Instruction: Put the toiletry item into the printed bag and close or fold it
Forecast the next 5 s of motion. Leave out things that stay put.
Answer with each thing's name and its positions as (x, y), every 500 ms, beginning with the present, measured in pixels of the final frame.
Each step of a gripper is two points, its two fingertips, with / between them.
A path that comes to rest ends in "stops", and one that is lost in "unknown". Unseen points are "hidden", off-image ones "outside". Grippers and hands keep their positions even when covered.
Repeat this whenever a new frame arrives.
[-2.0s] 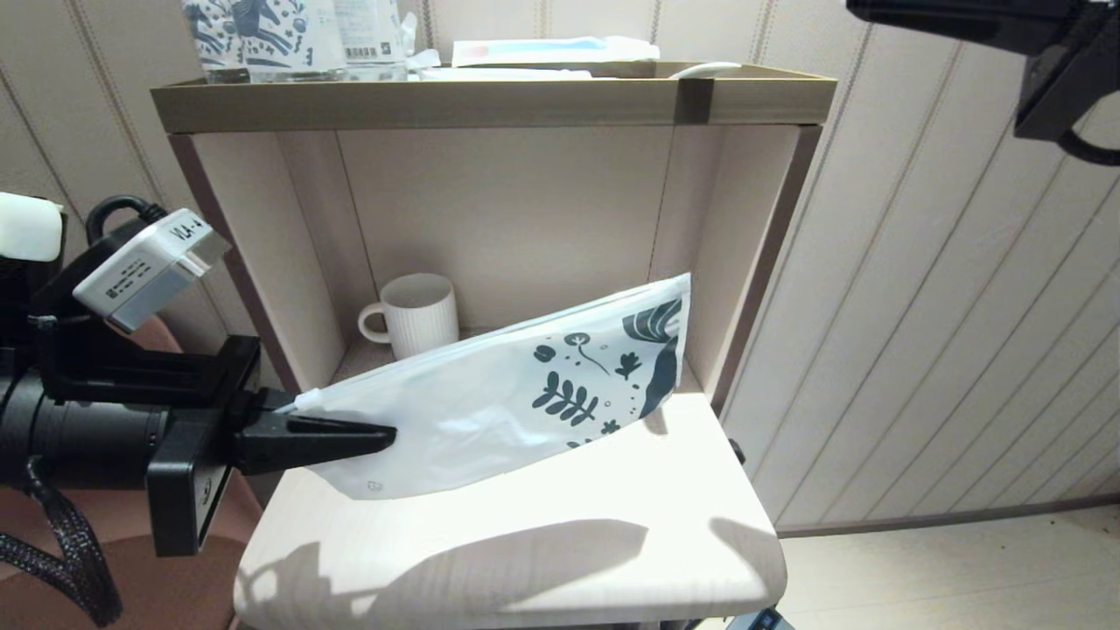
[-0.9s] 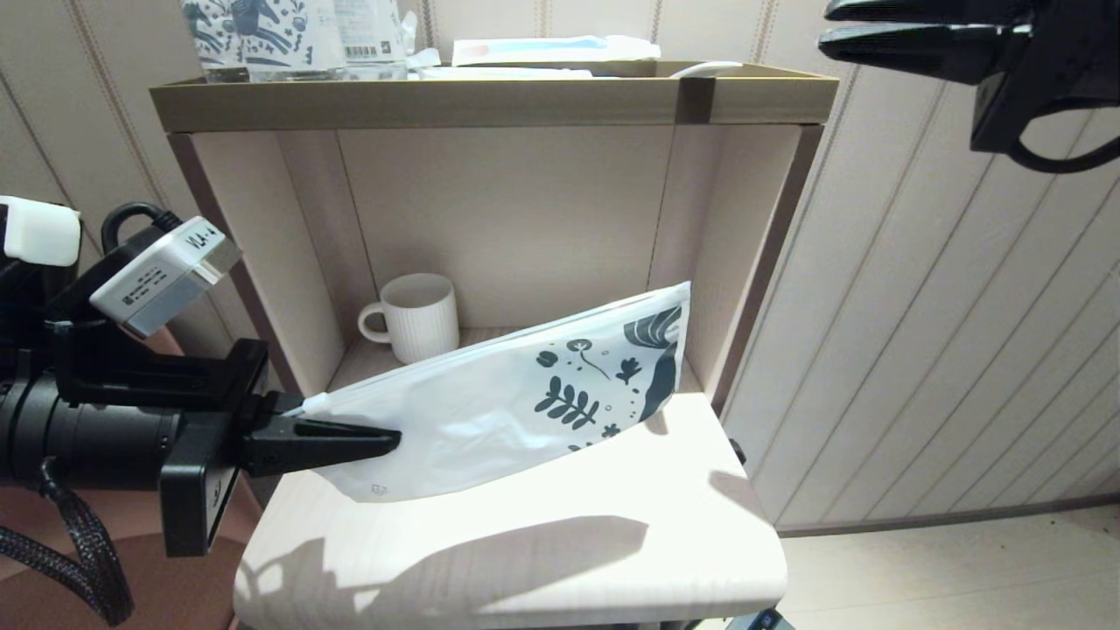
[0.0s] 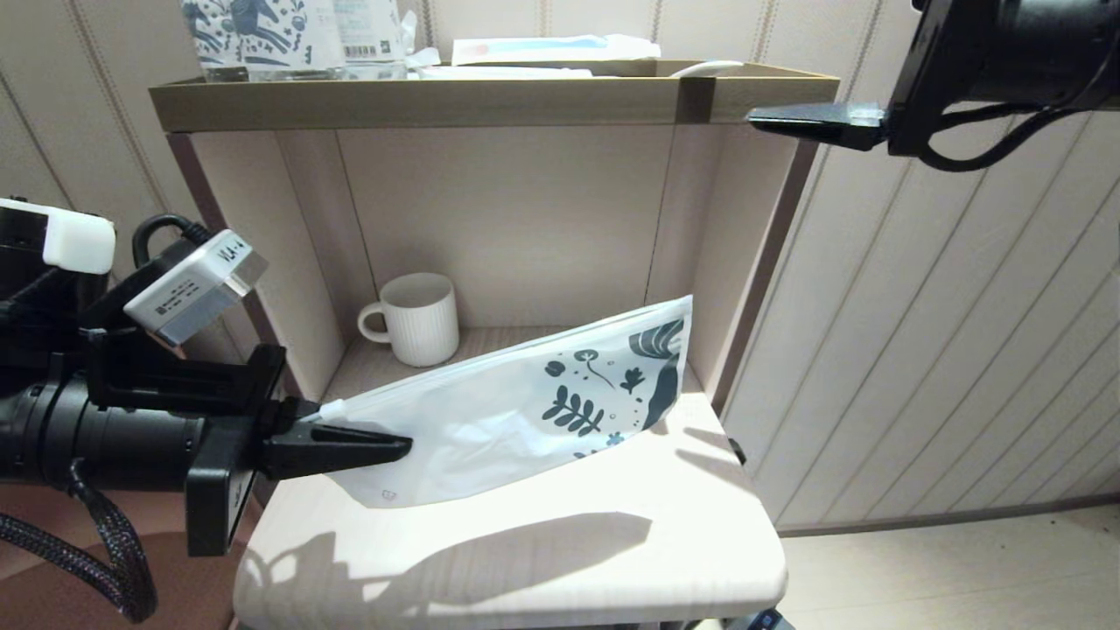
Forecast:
white leaf-printed zip bag: (518, 409) (521, 416) (521, 424) (523, 430) (526, 434) (527, 432) (527, 428) (526, 427) (524, 422) (523, 432) (534, 452)
slim white toiletry item: (693, 77) (693, 77) (693, 77) (693, 77) (693, 77) (697, 66) (710, 39) (726, 14) hidden hidden hidden
robot's left gripper: (409, 438)/(410, 442) (416, 441)/(417, 445) (423, 446)/(424, 450) (426, 449)/(427, 452) (431, 451)/(431, 454) (433, 451)/(433, 454) (433, 445)/(434, 448) (434, 443)/(434, 446) (422, 439)/(422, 442) (418, 456)/(419, 459) (421, 479)/(421, 483)
robot's right gripper: outside/(751, 118) outside/(708, 86) outside/(691, 123) outside/(685, 120) outside/(691, 105) outside/(695, 78) (711, 17)/(709, 24) (708, 19)/(705, 27) outside outside outside

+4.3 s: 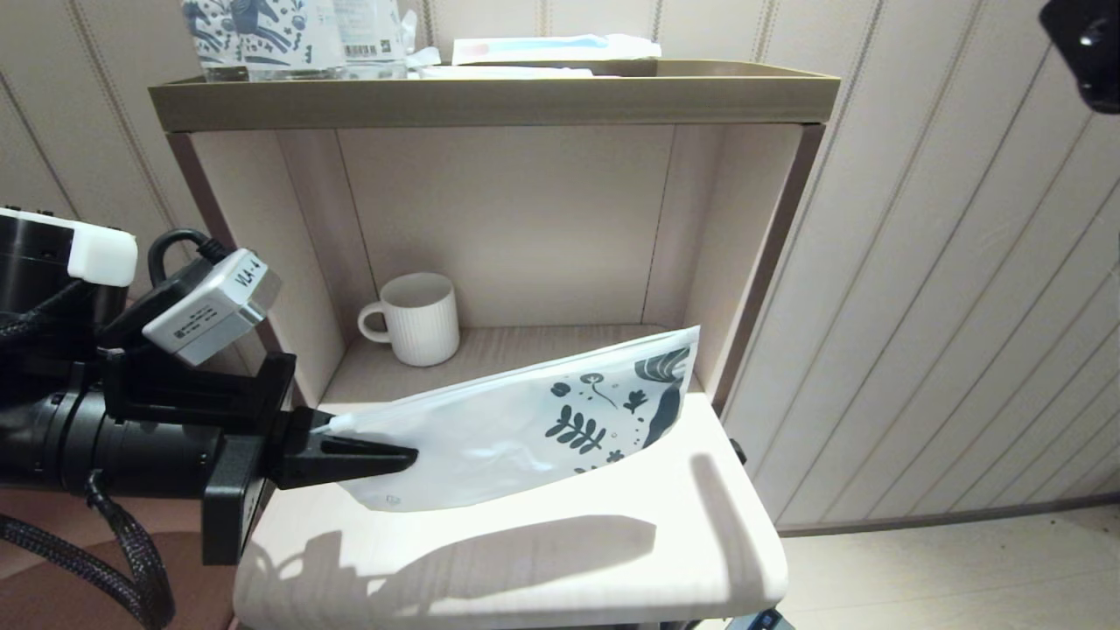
white leaf-printed zip bag: (520, 425) (531, 445) (535, 460) (537, 465) (534, 459) (527, 445) (496, 406) (475, 378) (505, 404) (504, 405) (439, 366)
robot's left gripper: (416, 449)/(416, 453) (423, 474)/(423, 479) (415, 481)/(415, 486) (415, 485)/(415, 490) (412, 485)/(412, 490) (404, 469)/(404, 474) (386, 460)/(386, 465) (352, 431)/(353, 436) (407, 465)/(407, 470) (421, 444)/(423, 448) (375, 395)/(378, 397)

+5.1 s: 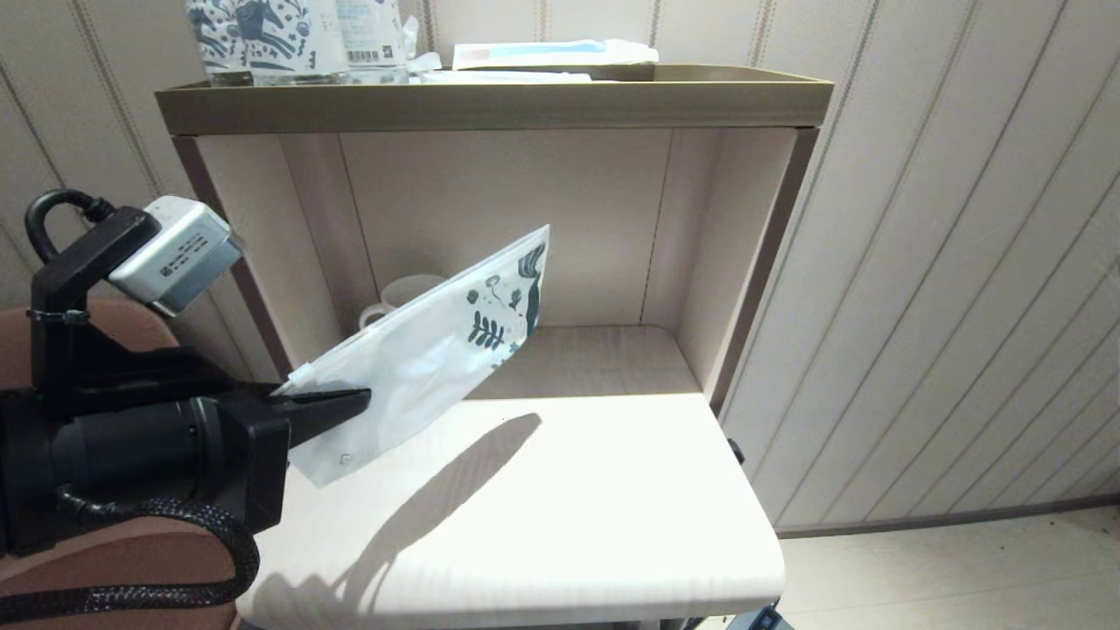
white leaf-printed zip bag: (422, 359) (413, 355) (406, 324) (432, 330) (448, 329) (448, 315) (450, 320) (456, 339) (433, 338) (321, 346) (123, 397)
robot's left gripper: (366, 394)/(368, 396) (367, 391)/(370, 393) (359, 361)/(362, 363) (388, 362)/(392, 364) (420, 352)/(424, 353) (411, 352)/(415, 354) (403, 364)/(406, 365) (425, 400)/(428, 402) (394, 398)/(398, 400) (301, 385)/(305, 386) (49, 441)/(54, 441)

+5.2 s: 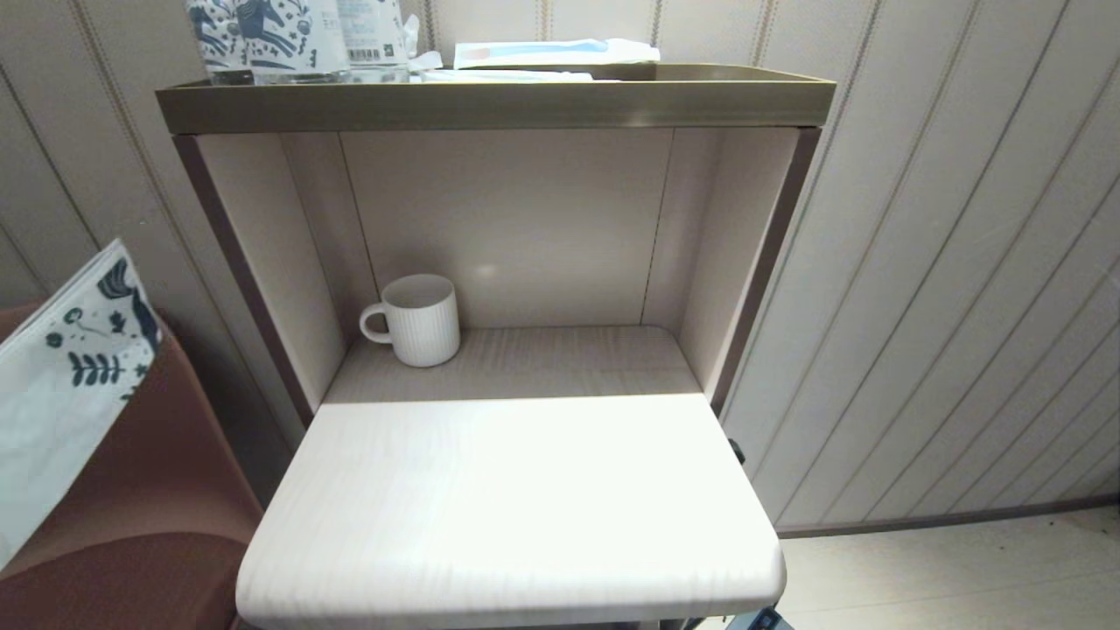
white leaf-printed zip bag: (39, 420) (39, 497) (52, 564) (124, 570) (128, 574) stops

